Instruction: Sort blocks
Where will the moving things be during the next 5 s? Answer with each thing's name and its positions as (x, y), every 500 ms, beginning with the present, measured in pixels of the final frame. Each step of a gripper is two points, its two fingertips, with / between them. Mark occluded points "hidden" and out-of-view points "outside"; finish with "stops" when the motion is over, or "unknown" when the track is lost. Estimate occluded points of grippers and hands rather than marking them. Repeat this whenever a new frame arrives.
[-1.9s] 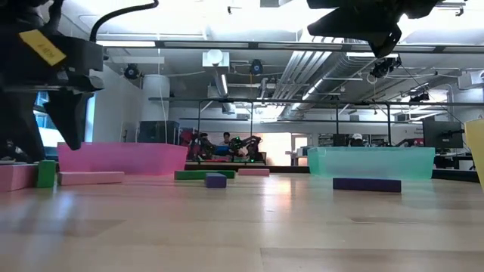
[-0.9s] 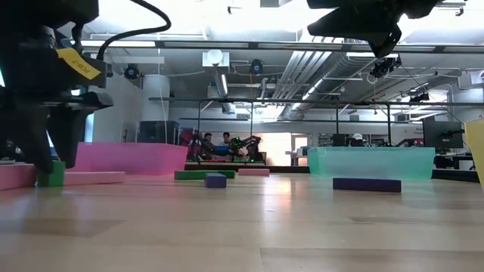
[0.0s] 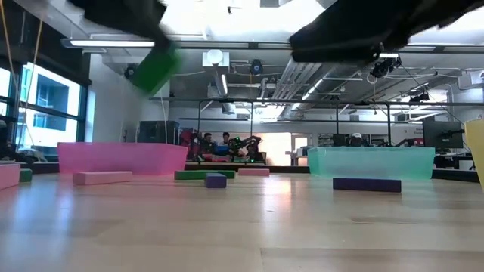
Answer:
green block: (155, 69) hidden hidden (271, 5) hidden hidden hidden hidden hidden hidden hidden
yellow plastic bin: (479, 153) (479, 153) (479, 153) (479, 153) (479, 153) (479, 153) (479, 153) (479, 153) (476, 154) (470, 157) (465, 160)
robot's left gripper: (176, 46)/(174, 46) outside outside (225, 0)/outside (219, 14)/(214, 7) (219, 15)/(214, 8) (217, 21)/(211, 15) (216, 24)/(210, 19) (203, 89)/(201, 88) (190, 92)/(188, 92) (180, 95)/(178, 96)
robot's right gripper: (288, 47)/(290, 58) outside/(221, 6) outside (299, 3)/(299, 7) outside outside outside outside outside (268, 70)/(274, 80) (390, 177)/(386, 178)

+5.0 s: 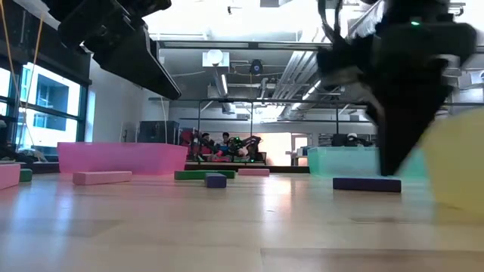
yellow plastic bin: (465, 160) (477, 159) (481, 153) stops
purple block: (216, 181) (216, 181) (216, 181) (216, 181) (216, 181) (216, 177) (200, 158) (190, 87) (190, 82) (194, 83) (180, 89)
robot's left gripper: (180, 95)/(178, 96) (180, 95)/(178, 96) (180, 95)/(178, 96) (181, 95)/(179, 95) (150, 66)/(150, 64) (146, 63)/(146, 60) (146, 66)/(145, 66) (172, 64)/(165, 71) (189, 74)/(178, 90) (194, 84)/(191, 90) (180, 85)/(179, 86)
robot's right gripper: (390, 177)/(386, 178) (459, 175)/(433, 176) outside (319, 22)/(306, 39) (202, 142)/(218, 141) (211, 182)/(230, 178) (221, 178)/(226, 175) (214, 90)/(218, 91) (211, 82)/(216, 84) (210, 81)/(214, 82) (230, 98)/(235, 100)

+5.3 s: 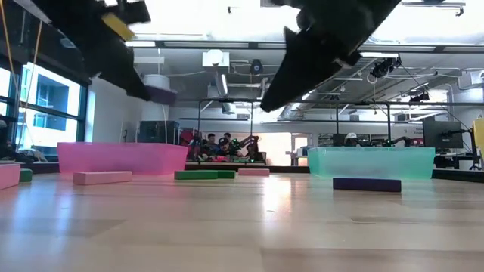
purple block: (155, 94) (149, 133) hidden hidden hidden hidden hidden hidden hidden hidden hidden
robot's left gripper: (149, 94)/(150, 95) (142, 124)/(143, 125) (149, 154)/(153, 156) (157, 137)/(163, 139) (176, 84)/(180, 82) (171, 15)/(170, 7) (122, 23)/(120, 11) outside outside outside outside
robot's right gripper: (263, 109)/(268, 108) (266, 99)/(271, 98) (266, 99)/(271, 98) (266, 99)/(271, 98) (267, 99)/(271, 98) (266, 99)/(271, 98) (266, 100)/(271, 99) (251, 87)/(255, 84) (238, 87)/(242, 83) (224, 82)/(227, 79) (223, 81)/(225, 79)

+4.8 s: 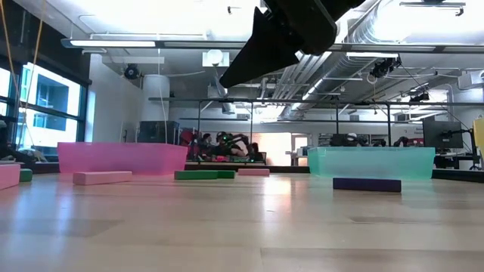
pink block: (5, 177) (5, 177) (6, 177) (8, 177) (12, 177) (23, 177) stops
green block: (20, 175) (20, 175) (20, 175) (20, 175) hidden hidden hidden (157, 49) (162, 32) (165, 21) (166, 19)
robot's left gripper: outside outside outside outside outside outside outside (125, 62)/(124, 59) (168, 45)/(166, 42) (174, 31)/(172, 27) (174, 29)/(171, 24)
robot's right gripper: (223, 82)/(226, 80) (220, 79)/(224, 77) (220, 79)/(223, 76) (219, 79)/(222, 77) (219, 79)/(222, 77) (228, 82)/(231, 80) (260, 116)/(255, 111) (214, 20)/(215, 31) (195, 21)/(208, 40) (180, 9)/(193, 32) (174, 2)/(188, 26)

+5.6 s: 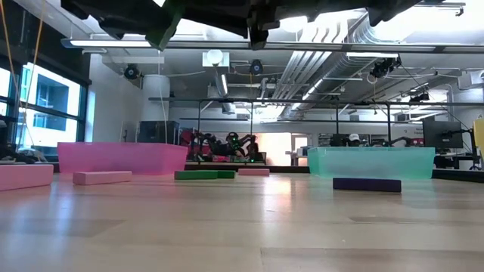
green block: (166, 18) (226, 98) (285, 178) (278, 181) (278, 181) (278, 181) (279, 181) hidden hidden hidden hidden
robot's left gripper: (174, 29)/(171, 24) (173, 39)/(167, 30) (173, 40)/(167, 31) (173, 40)/(167, 31) (172, 41)/(166, 32) (172, 42)/(166, 32) (172, 42)/(166, 32) (171, 43)/(165, 33) (171, 44)/(164, 35) (173, 47)/(168, 38) (176, 48)/(171, 40)
robot's right gripper: (177, 5)/(180, 12) outside/(255, 0) outside (371, 46)/(370, 47) (272, 146)/(259, 144) (284, 185)/(266, 177) (284, 207)/(277, 204) (258, 178)/(257, 177) (400, 16)/(389, 27) outside outside

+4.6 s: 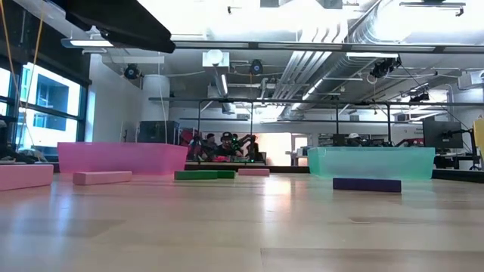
green block: hidden hidden hidden hidden hidden hidden hidden hidden (464, 187) (447, 166) (423, 136)
robot's right gripper: outside outside outside (451, 72)/(441, 77) outside/(467, 106) outside outside outside (482, 170)/(450, 161) outside/(472, 203) (408, 44)/(403, 49)

